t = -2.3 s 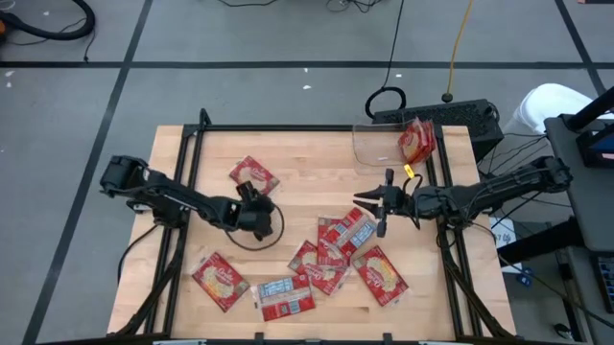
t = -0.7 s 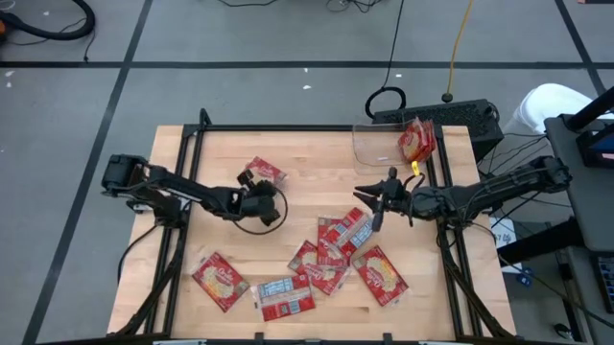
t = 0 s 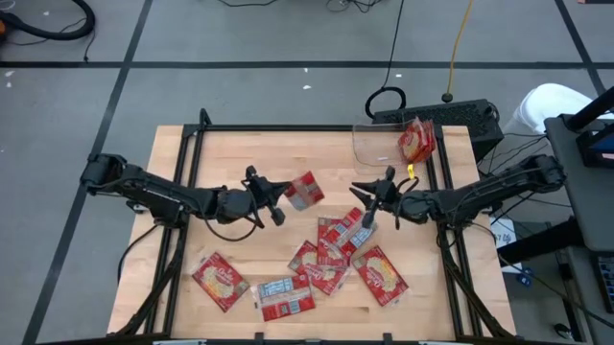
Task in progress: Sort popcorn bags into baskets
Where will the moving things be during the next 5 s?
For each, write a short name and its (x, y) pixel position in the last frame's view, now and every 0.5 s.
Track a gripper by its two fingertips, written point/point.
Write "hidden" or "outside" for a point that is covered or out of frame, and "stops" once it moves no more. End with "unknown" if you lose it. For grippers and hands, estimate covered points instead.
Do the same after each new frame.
red popcorn bag: (304, 191) (302, 184) (299, 172) (307, 182) (308, 185) (306, 182) (316, 182) (326, 181) (342, 180) (361, 176) (362, 173)
robot's left gripper: (291, 183)/(291, 183) (293, 181)/(293, 181) (294, 171)/(294, 171) (301, 183)/(301, 183) (303, 183)/(303, 184) (306, 190)/(306, 190) (306, 191)/(306, 192) (300, 186)/(306, 199) (287, 180)/(299, 196) (293, 186)/(302, 201) (305, 188)/(315, 211)
robot's right gripper: (349, 189)/(351, 185) (324, 206)/(327, 199) (299, 208)/(307, 197) (297, 200)/(306, 189) (296, 201)/(304, 190) (296, 195)/(308, 182) (301, 191)/(304, 188) (308, 191)/(309, 190) (332, 185)/(333, 184) (373, 172)/(374, 171) (380, 169)/(381, 168)

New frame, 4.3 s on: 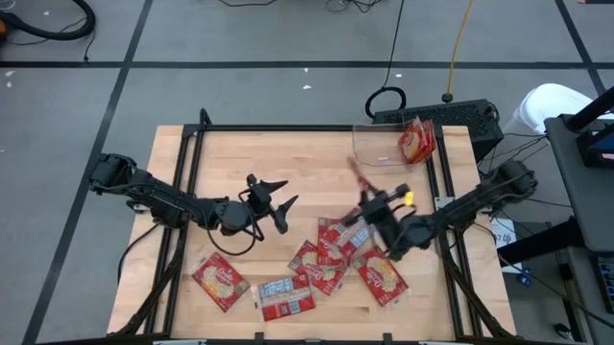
red popcorn bag: (361, 176) (362, 174) (362, 172) (357, 172) (352, 172) (354, 168) (359, 175) (353, 174) (349, 172) (351, 175) (354, 177)
robot's left gripper: (289, 182)/(299, 196) (299, 189)/(308, 208) (330, 190)/(341, 213) (345, 185)/(358, 205) (340, 184)/(347, 193) (341, 188)/(342, 189) (339, 187)/(339, 188) (327, 184)/(327, 184) (327, 185)/(328, 185) (331, 185)/(331, 186) (333, 187)/(333, 187)
robot's right gripper: (360, 178)/(361, 177) (379, 170)/(380, 170) (373, 171)/(374, 171) (369, 171)/(370, 171) (365, 172)/(365, 172) (367, 170)/(367, 170) (373, 172)/(378, 168) (377, 190)/(382, 184) (382, 190)/(383, 188) (378, 178)/(378, 178) (371, 175)/(371, 176)

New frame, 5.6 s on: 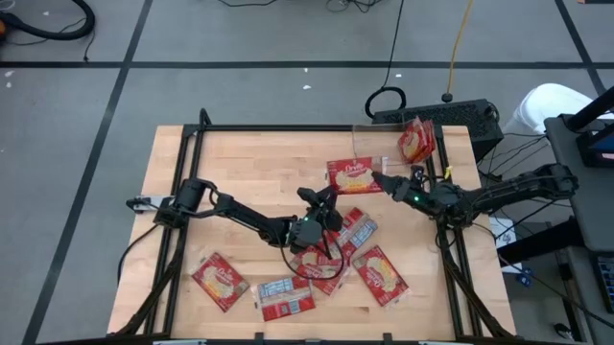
red popcorn bag: (356, 175) (370, 144) (388, 136) (400, 139) (406, 142) (408, 144) stops
robot's left gripper: (333, 184)/(337, 190) (317, 177)/(330, 187) (324, 192)/(332, 200) (340, 235)/(341, 242) (340, 245)/(340, 249) (340, 242)/(340, 246) (340, 242)/(340, 246) (340, 242)/(340, 246) (340, 242)/(340, 246) (340, 242)/(340, 246) (340, 231)/(340, 235)
robot's right gripper: (373, 173)/(373, 173) (384, 145)/(384, 145) (397, 135)/(397, 135) (403, 133)/(403, 133) (405, 137)/(405, 137) (408, 139)/(408, 139) (407, 140)/(407, 140) (408, 140)/(410, 140) (414, 134)/(417, 134) (417, 129)/(421, 129) (406, 129)/(409, 128)

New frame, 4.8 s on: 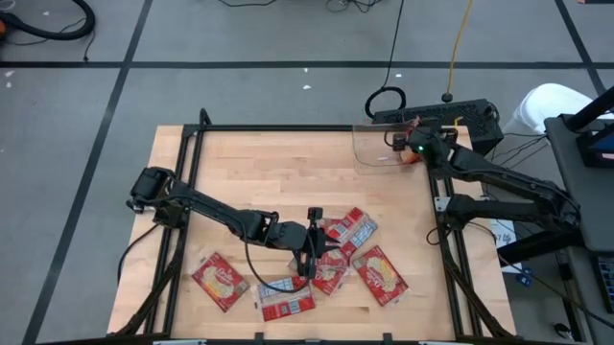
robot's left gripper: (340, 241)/(340, 245) (330, 227)/(330, 236) (326, 227)/(325, 243) (328, 227)/(328, 241) (329, 232)/(328, 249) (329, 240)/(329, 241) (330, 239)/(330, 239) (330, 239)/(330, 239) (331, 239)/(331, 239) (331, 240)/(331, 244) (317, 229)/(317, 240)
robot's right gripper: (414, 124)/(417, 124) (388, 157)/(390, 155) (364, 202)/(365, 199) (359, 240)/(360, 237) (353, 262)/(353, 258) (349, 266)/(349, 262) (356, 261)/(356, 256) (361, 257)/(359, 244) (362, 250)/(359, 239) (357, 249)/(356, 246) (350, 251)/(350, 251)

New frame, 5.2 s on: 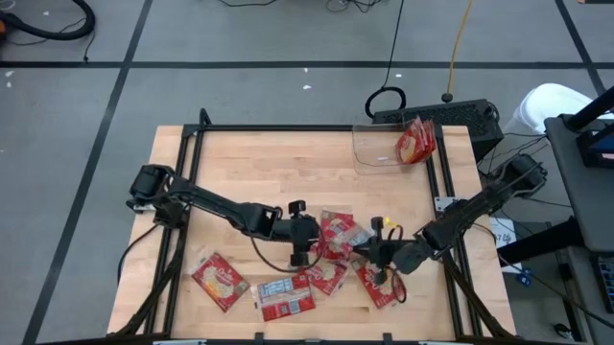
red popcorn bag: (347, 236) (348, 217) (350, 199) (351, 186) (348, 174) (344, 166) (346, 167) (348, 173) (338, 171) (328, 169) (326, 164)
robot's left gripper: (317, 227)/(318, 239) (322, 229)/(323, 241) (339, 224)/(341, 237) (339, 205)/(352, 226) (338, 187)/(352, 204) (330, 170)/(349, 185) (337, 180)/(340, 182) (332, 181)/(333, 182) (317, 180)/(318, 180) (306, 175)/(307, 175) (305, 169)/(305, 169)
robot's right gripper: (351, 249)/(351, 249) (356, 235)/(356, 235) (359, 213)/(359, 213) (360, 192)/(360, 192) (358, 181)/(358, 181) (351, 178)/(351, 178) (349, 181)/(349, 181) (344, 197)/(346, 193) (348, 194)/(352, 186) (349, 187)/(353, 182) (345, 184)/(349, 180)

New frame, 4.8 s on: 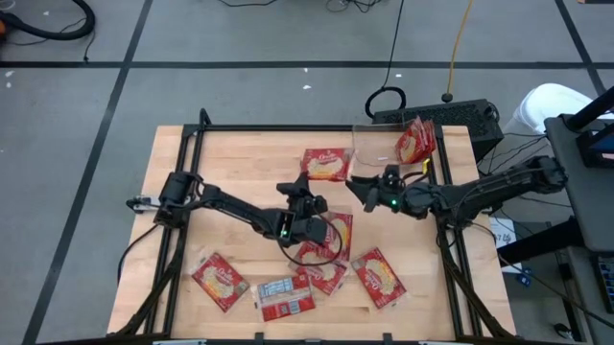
red popcorn bag: (326, 164) (326, 163) (326, 162) (325, 160) (333, 155) (346, 149) (371, 140) (392, 137) (402, 138) (402, 143) (403, 145)
robot's left gripper: (305, 171)/(306, 171) (305, 169)/(305, 169) (304, 168)/(305, 168) (304, 166)/(305, 167) (312, 168)/(313, 172) (307, 184)/(315, 193) (324, 201)/(329, 210) (332, 209)/(335, 215) stops
robot's right gripper: (346, 184)/(350, 179) (344, 177)/(348, 176) (341, 171)/(345, 170) (338, 169)/(340, 168) (340, 166)/(341, 166) (358, 158)/(358, 158) (385, 149)/(385, 149) (403, 140)/(403, 140) (404, 141)/(404, 141) (404, 144)/(404, 144) (404, 147)/(404, 147)

